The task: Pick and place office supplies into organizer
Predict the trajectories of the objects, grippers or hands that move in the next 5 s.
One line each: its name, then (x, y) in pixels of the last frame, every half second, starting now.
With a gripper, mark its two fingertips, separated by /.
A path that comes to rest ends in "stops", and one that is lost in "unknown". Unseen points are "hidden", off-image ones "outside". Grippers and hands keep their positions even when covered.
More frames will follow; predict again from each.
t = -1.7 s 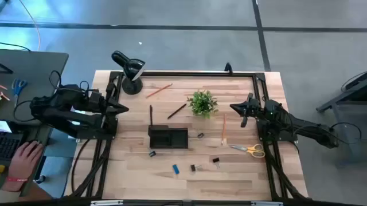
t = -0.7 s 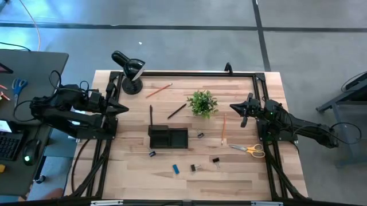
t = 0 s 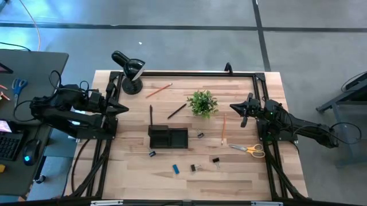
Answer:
robot's left gripper: (130, 109)/(130, 109) (130, 109)/(130, 109) (130, 109)/(130, 109) (130, 109)/(130, 109) (130, 108)/(130, 108) (142, 100)/(142, 100) (161, 123)/(161, 124) (160, 120)/(160, 120) (162, 108)/(163, 111) (157, 107)/(157, 110) (157, 101)/(158, 103)
robot's right gripper: (229, 105)/(229, 105) (229, 105)/(229, 105) (229, 105)/(229, 105) (229, 105)/(229, 105) (229, 105)/(229, 105) (229, 105)/(229, 105) (229, 105)/(229, 105) (231, 101)/(231, 101) (235, 93)/(235, 93) (238, 88)/(239, 87) (226, 88)/(228, 85)

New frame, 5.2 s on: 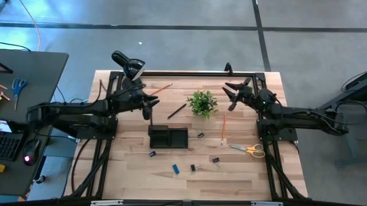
orange pencil: (159, 91) (159, 91) (159, 91) (159, 91) (159, 91) (159, 91) (159, 91) (160, 91) (161, 92) (162, 95) (164, 98)
robot's left gripper: (158, 98)/(160, 101) (155, 95)/(158, 99) (148, 94)/(151, 96) (149, 95)/(151, 98) (151, 94)/(152, 97) (153, 94)/(155, 96) (156, 99)/(158, 101) (153, 91)/(155, 94) (155, 93)/(156, 95) (155, 97)/(156, 97) (158, 102)/(158, 102)
robot's right gripper: (221, 88)/(224, 84) (216, 90)/(218, 84) (215, 95)/(216, 89) (214, 96)/(216, 90) (214, 100)/(215, 94) (213, 103)/(214, 97) stops

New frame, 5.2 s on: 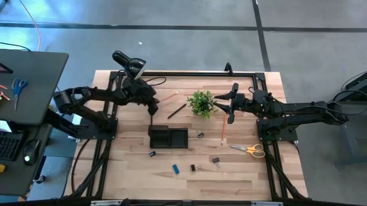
orange pencil: (165, 100) (169, 102) (169, 102) (169, 102) (170, 102) (171, 104) (174, 99) (175, 100) (175, 104) (175, 107) (175, 108)
robot's left gripper: (160, 102)/(160, 102) (161, 106)/(161, 106) (160, 104)/(161, 107) (162, 103)/(164, 108) (163, 106)/(163, 106) (167, 105)/(167, 105) (170, 102)/(170, 102) (169, 106)/(169, 106) (170, 110)/(170, 110) (168, 109)/(168, 109) (162, 107)/(162, 107)
robot's right gripper: (213, 103)/(214, 97) (213, 105)/(213, 99) (213, 105)/(213, 100) (213, 105)/(213, 99) (213, 105)/(213, 99) (213, 106)/(213, 100) (212, 106)/(212, 101) (198, 103)/(199, 98) (177, 107)/(177, 96) (172, 108)/(172, 107) (167, 104)/(167, 104)

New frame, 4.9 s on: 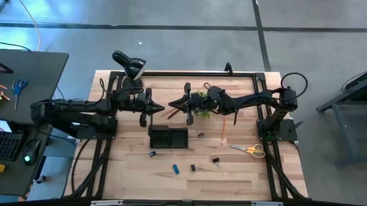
orange pencil: (175, 109) hidden hidden hidden (163, 129) stops
black pen: (151, 117) (151, 117) (151, 117) (151, 117) (151, 117) hidden hidden hidden hidden (161, 116) (161, 116)
robot's left gripper: (165, 109)/(165, 109) (146, 100)/(146, 100) (145, 99)/(145, 99) (145, 97)/(145, 97) (143, 101)/(145, 103) (148, 110)/(151, 112) (150, 111)/(152, 113) (151, 112)/(153, 114) (151, 113)/(154, 115) (153, 113)/(155, 115) (150, 107)/(152, 109)
robot's right gripper: (169, 104)/(169, 104) (157, 118)/(157, 118) (152, 126)/(152, 126) (155, 131)/(154, 128) (163, 133)/(160, 125) (170, 130)/(168, 121) (170, 133)/(168, 126) (170, 133)/(168, 126) (172, 133)/(170, 127) (173, 133)/(171, 127) (177, 115)/(177, 109)

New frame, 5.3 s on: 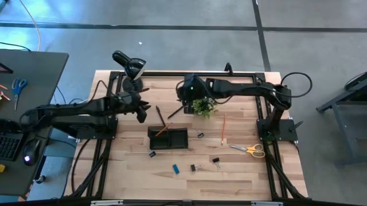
robot's right gripper: (177, 101)/(177, 95) (176, 104)/(175, 99) (178, 111)/(176, 106) (178, 113)/(176, 109) (175, 113)/(174, 109) (176, 116)/(174, 112) (177, 113)/(176, 111) (178, 108)/(178, 107) (176, 102)/(176, 102) (169, 111)/(169, 110) (165, 124)/(165, 123)

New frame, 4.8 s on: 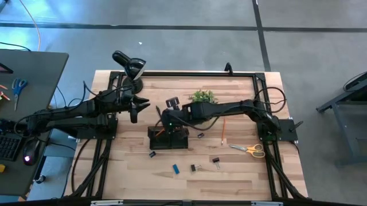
black desk organizer: (168, 138) (168, 138) (168, 138) (168, 138) (168, 138) (168, 138) (168, 138) (170, 137) (172, 137) (175, 135) (175, 135)
robot's left gripper: (149, 101)/(150, 104) (141, 103)/(141, 107) (136, 103)/(135, 107) (136, 103)/(135, 107) (136, 103)/(135, 107) (141, 107)/(141, 111) (146, 107)/(146, 111) stops
robot's right gripper: (170, 119)/(170, 118) (163, 128)/(163, 127) (161, 132)/(160, 131) (161, 131)/(161, 130) (161, 130)/(161, 129) (162, 130)/(162, 129) (161, 129)/(161, 129) (157, 126)/(157, 125) (178, 123)/(178, 122) (173, 126)/(173, 125) (183, 130)/(183, 130)

